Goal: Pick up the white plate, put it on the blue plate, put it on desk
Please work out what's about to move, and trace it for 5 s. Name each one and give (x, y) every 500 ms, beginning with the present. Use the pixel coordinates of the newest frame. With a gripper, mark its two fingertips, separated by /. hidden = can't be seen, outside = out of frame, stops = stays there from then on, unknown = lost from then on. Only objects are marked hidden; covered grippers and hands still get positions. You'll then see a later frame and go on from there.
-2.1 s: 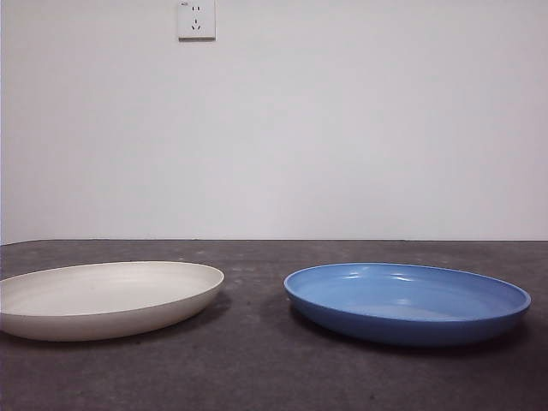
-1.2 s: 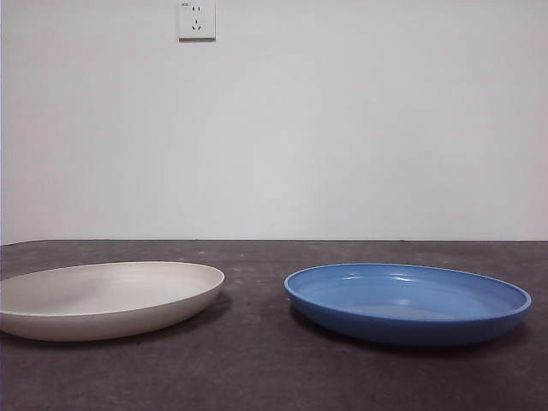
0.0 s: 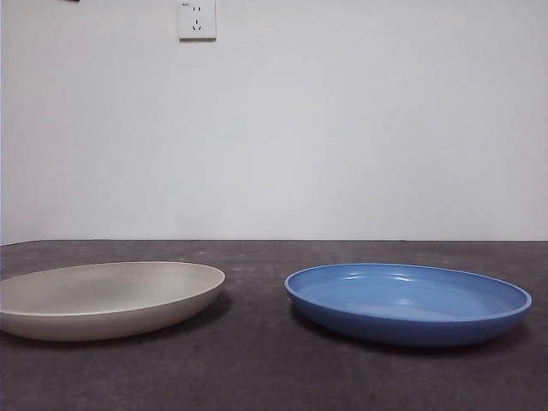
white plate: (106, 300) (106, 300) (106, 300) (106, 300) (106, 300) (107, 299) (112, 294) (145, 259) (229, 198) (321, 197) (403, 224)
left gripper: (78, 1)/(81, 0) (63, 25)/(69, 18) (0, 58)/(76, 39) (0, 179)/(73, 148) (0, 260)/(83, 228) (4, 279)/(84, 256) (18, 281)/(54, 279) (44, 253)/(63, 248) (123, 187)/(145, 182) (210, 184)/(231, 180) (280, 213)/(300, 207)

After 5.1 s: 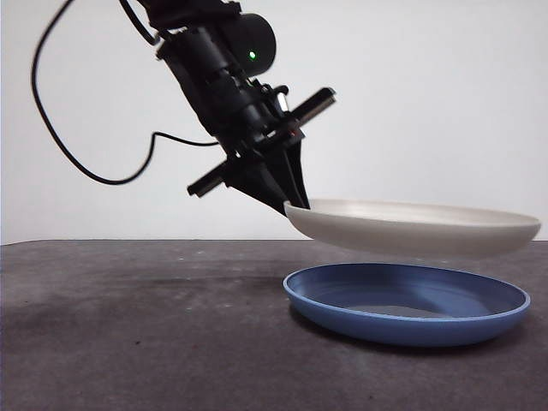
white plate: (413, 228) (414, 266) (413, 273) (403, 287) (402, 287) (402, 287) (402, 287) (402, 287) (402, 287) (401, 287) (396, 287)
left gripper: (289, 217)/(308, 211) (291, 247)/(312, 246) (293, 247)/(318, 250) (286, 256)/(352, 224) (252, 222)/(330, 181) outside outside outside outside outside outside
right gripper: outside outside outside outside outside outside (528, 58)/(546, 96) (466, 163)/(543, 205) (437, 243)/(522, 280) (439, 277)/(509, 297) (470, 304)/(500, 299)

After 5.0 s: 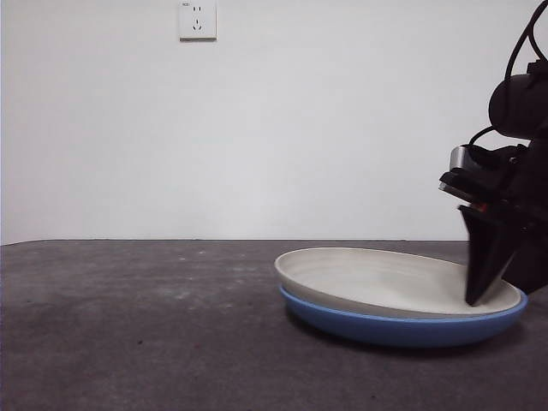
white plate: (396, 287) (386, 285) (320, 270) (237, 258) (240, 285) (245, 288) stops
blue plate: (403, 306) (393, 301) (328, 286) (247, 275) (247, 300) (250, 305) stops
right gripper: (470, 305)/(500, 300) (467, 289)/(491, 283) (408, 267)/(431, 259) (335, 255)/(358, 249) (326, 277)/(363, 284) (324, 223)/(398, 254) (431, 96)/(484, 128) outside outside outside outside

